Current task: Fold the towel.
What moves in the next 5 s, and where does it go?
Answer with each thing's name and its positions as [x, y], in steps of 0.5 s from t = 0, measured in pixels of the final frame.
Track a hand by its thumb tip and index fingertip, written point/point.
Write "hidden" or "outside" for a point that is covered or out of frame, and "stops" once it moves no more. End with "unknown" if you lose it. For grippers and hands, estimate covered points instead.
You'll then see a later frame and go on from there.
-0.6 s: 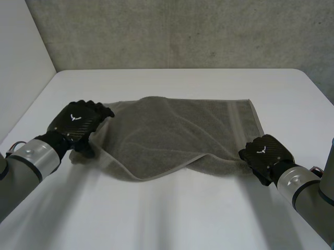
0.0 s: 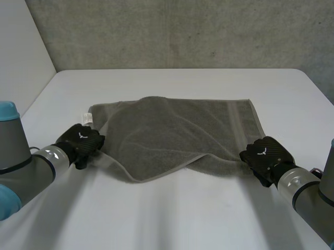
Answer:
gray towel: [171, 137] [173, 129] [176, 121] [181, 113] [176, 52] [176, 127] [179, 138] [176, 132] [175, 132] [175, 132] [182, 133]
left hand: [92, 158]/[103, 143] [78, 130]/[89, 113] [65, 103]/[76, 83] [67, 110]/[79, 94] outside [80, 130]/[89, 120] [64, 135]/[76, 117] [92, 122]/[101, 84] [99, 123]/[107, 79] [101, 128]/[107, 81] [102, 130]/[107, 81]
right hand: [253, 171]/[242, 158] [276, 143]/[264, 129] [299, 115]/[286, 101] [303, 116]/[287, 104] outside [268, 141]/[253, 128] [298, 129]/[278, 115] [268, 113]/[254, 87] [268, 122]/[256, 97] [275, 137]/[265, 116] [292, 143]/[283, 127]

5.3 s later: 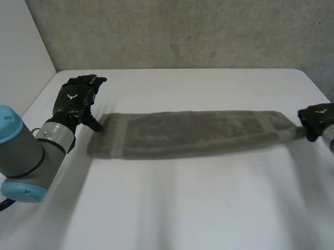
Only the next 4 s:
gray towel: [192, 133] [204, 136] [176, 141] [176, 141] [169, 140] [156, 141] [150, 142] stops
left hand: [101, 129]/[106, 79] [102, 127]/[108, 74] [104, 130]/[110, 78] [111, 132]/[119, 80] [113, 130]/[121, 78] [102, 121]/[108, 67] [102, 112]/[106, 55] [112, 106]/[117, 46] [118, 102]/[124, 41]
right hand: [310, 138]/[303, 126] [228, 86]/[215, 66] [129, 158]/[113, 141] [202, 161]/[190, 137] [217, 141]/[208, 117] [157, 146]/[142, 124] [144, 140]/[127, 109] [179, 108]/[167, 64] [199, 90]/[190, 36]

